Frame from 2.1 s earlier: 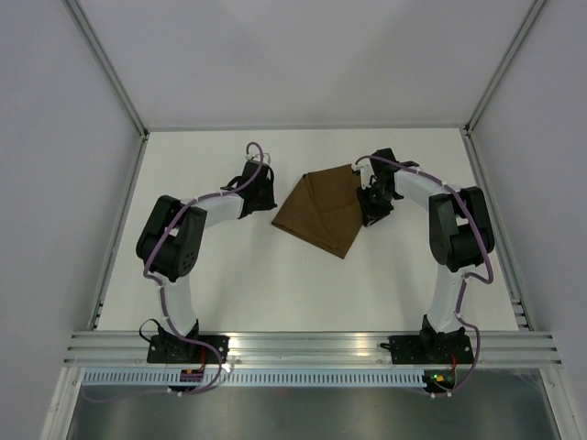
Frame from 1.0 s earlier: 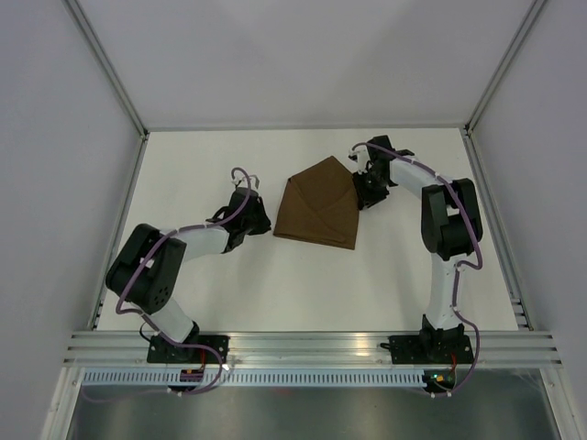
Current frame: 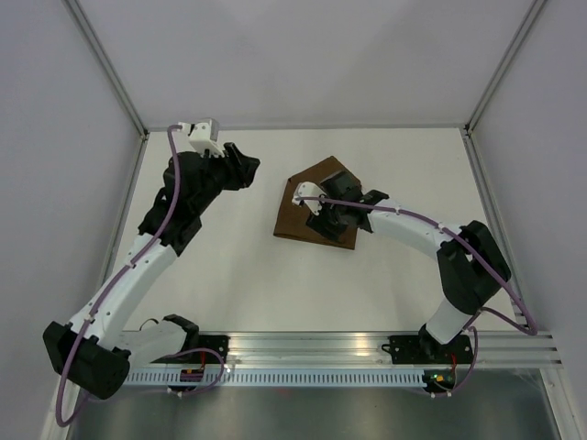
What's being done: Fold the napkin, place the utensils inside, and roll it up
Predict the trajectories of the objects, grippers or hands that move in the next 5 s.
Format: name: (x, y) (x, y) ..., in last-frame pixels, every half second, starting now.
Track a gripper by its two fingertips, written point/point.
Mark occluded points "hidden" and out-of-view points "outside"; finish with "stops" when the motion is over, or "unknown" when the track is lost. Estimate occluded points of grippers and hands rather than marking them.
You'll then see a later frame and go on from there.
brown cloth napkin: (320, 206) (320, 206) (320, 206) (320, 206) (320, 206) (320, 206) (324, 207) (334, 213) (342, 218) (348, 222) (350, 222)
robot's left gripper: (243, 160)/(258, 160) (234, 157)/(250, 157) (242, 162)/(258, 163) (252, 174)/(267, 176) (253, 179)/(267, 182) (269, 201)/(282, 208) (291, 223)/(301, 234) (312, 230)/(319, 245) (328, 236)/(332, 253) (334, 240)/(336, 254) (338, 253)/(338, 253)
robot's right gripper: (324, 234)/(333, 215) (318, 241)/(324, 222) (318, 244)/(322, 229) (318, 242)/(319, 232) (318, 237)/(319, 234) (319, 236)/(319, 233) (322, 237)/(322, 235) (332, 244)/(332, 242) (338, 251)/(339, 250) (340, 254)/(341, 253) (342, 254)/(343, 253)

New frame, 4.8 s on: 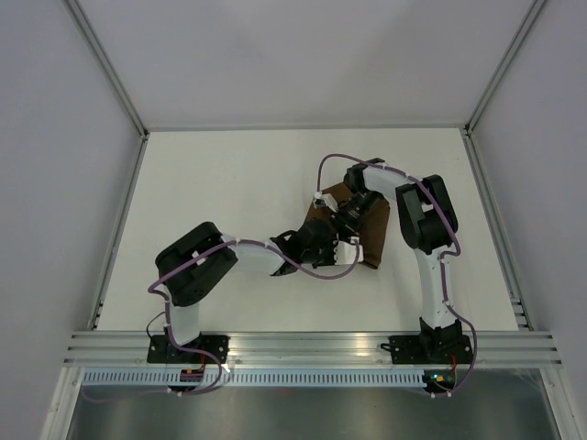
brown cloth napkin: (349, 223) (352, 221) (346, 221) (337, 216) (330, 215) (327, 214) (323, 212) (321, 210) (324, 215) stops
robot's left gripper: (336, 250)/(336, 254) (341, 254)/(341, 254) (343, 253)/(343, 253) (337, 249)/(337, 249) (334, 245)/(334, 245) (332, 246)/(332, 246) (331, 245)/(331, 245) (329, 241)/(329, 242) (327, 220)/(330, 222) (298, 181)/(305, 184) (285, 182)/(295, 188)
robot's right gripper: (341, 254)/(342, 253) (345, 255)/(346, 253) (352, 249)/(355, 242) (374, 219)/(379, 212) (362, 245)/(366, 230) (337, 252)/(338, 235) (334, 245)/(334, 235) (332, 243)/(332, 239) stops

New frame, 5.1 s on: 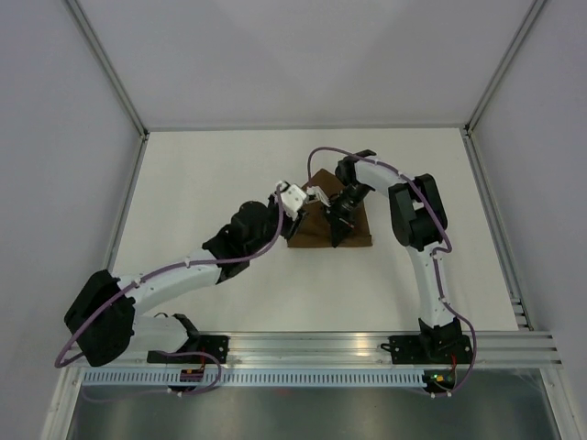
brown cloth napkin: (327, 214) (329, 214) (329, 214) (329, 214) (329, 214) (330, 217) (332, 220) (330, 222) stops
robot's left gripper: (298, 202)/(307, 211) (322, 243)/(327, 255) (332, 243)/(335, 256) (331, 240)/(334, 249) (332, 245)/(333, 247) (335, 249)/(335, 251) (335, 250)/(335, 251) (335, 255)/(335, 256) (335, 256)/(335, 257) (334, 257)/(335, 257) (323, 230)/(326, 233)
robot's right gripper: (333, 246)/(333, 244) (334, 247)/(334, 246) (334, 247)/(334, 246) (334, 247)/(334, 246) (334, 247)/(334, 245) (345, 228)/(346, 221) (377, 225)/(382, 215) (352, 256)/(355, 236) (339, 261)/(340, 242) (337, 256)/(338, 252) (337, 256)/(337, 252)

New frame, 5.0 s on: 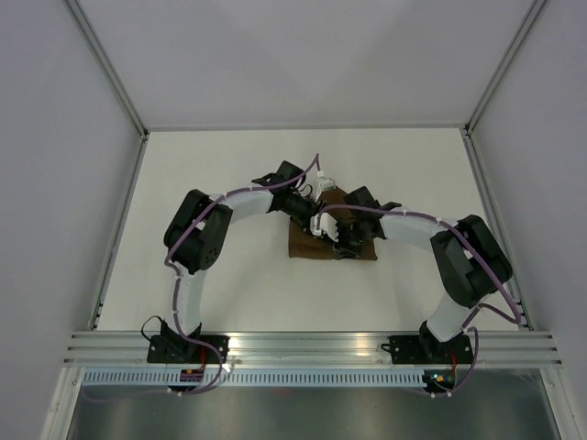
brown cloth napkin: (331, 225) (332, 225) (334, 228) (335, 231) (336, 232) (338, 232) (341, 233) (341, 233) (338, 235) (337, 239) (335, 238)
robot's left gripper: (326, 237)/(328, 240) (300, 208)/(305, 212) (321, 242)/(327, 252) (328, 250)/(332, 261) (334, 251)/(337, 261) (339, 256)/(340, 262) (342, 257)/(342, 262) (343, 257)/(343, 260) (340, 259)/(340, 260) (338, 264)/(338, 265) (332, 254)/(334, 256)
robot's right gripper: (336, 256)/(336, 252) (338, 255)/(338, 252) (338, 258)/(338, 256) (338, 259)/(338, 258) (338, 260)/(339, 259) (341, 261)/(342, 260) (344, 246)/(346, 242) (372, 220)/(377, 210) (354, 266)/(357, 246) (342, 264)/(343, 253) (341, 263)/(341, 258)

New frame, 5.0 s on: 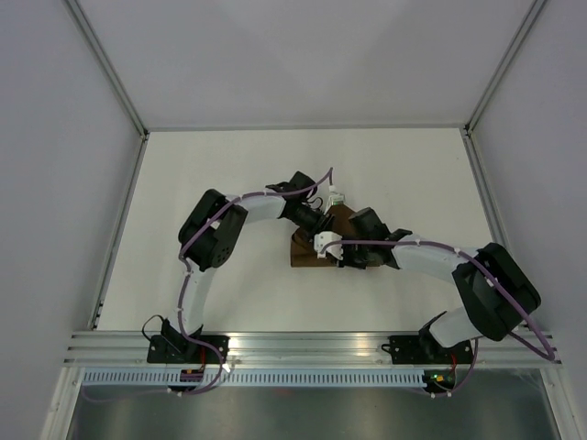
brown cloth napkin: (335, 238) (334, 237) (335, 240) (336, 242) (338, 242) (338, 242) (338, 242) (340, 242) (342, 242) (344, 239) (347, 240)
robot's left gripper: (331, 252)/(333, 254) (301, 205)/(307, 210) (313, 232)/(321, 241) (334, 262)/(338, 274) (337, 257)/(341, 269) (337, 256)/(340, 269) (336, 248)/(340, 263) (340, 255)/(341, 263) (342, 257)/(343, 265) (346, 257)/(347, 264) (347, 256)/(348, 262)
robot's right gripper: (341, 263)/(341, 258) (341, 260)/(341, 257) (341, 262)/(341, 260) (341, 264)/(341, 263) (343, 263)/(343, 262) (343, 262)/(343, 261) (343, 262)/(343, 261) (344, 262)/(344, 261) (345, 263)/(346, 261) (347, 243)/(349, 237) (368, 224)/(374, 214)

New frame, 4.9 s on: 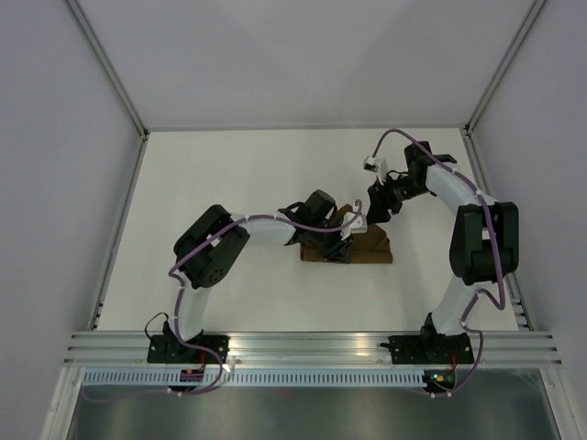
robot's left gripper: (348, 256)/(349, 262) (346, 256)/(347, 260) (344, 259)/(346, 261) (342, 260)/(344, 262) (329, 227)/(334, 233) (291, 206)/(299, 211) (315, 237)/(324, 248) (338, 250)/(343, 265) (340, 255)/(343, 269) (341, 257)/(343, 265) (344, 258)/(346, 265)
robot's right gripper: (365, 222)/(371, 212) (363, 250)/(369, 232) (346, 267)/(349, 249) (347, 262)/(347, 257) (343, 264)/(343, 259) (344, 261)/(344, 257) (344, 262)/(344, 259) (345, 264)/(345, 262) (345, 264)/(345, 263) (345, 265)/(345, 262) (349, 243)/(352, 234)

